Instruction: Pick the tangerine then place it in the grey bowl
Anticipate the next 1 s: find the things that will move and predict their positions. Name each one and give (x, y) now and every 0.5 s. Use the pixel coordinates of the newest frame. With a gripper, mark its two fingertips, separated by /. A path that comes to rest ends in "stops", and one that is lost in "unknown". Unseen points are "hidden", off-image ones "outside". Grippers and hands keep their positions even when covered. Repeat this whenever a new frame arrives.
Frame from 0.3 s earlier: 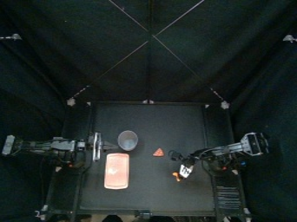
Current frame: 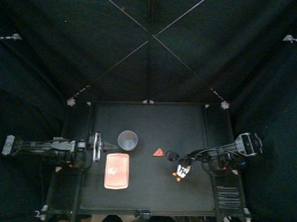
right gripper: (173, 173)/(181, 181) (175, 175)/(178, 179) (170, 176)/(173, 180)

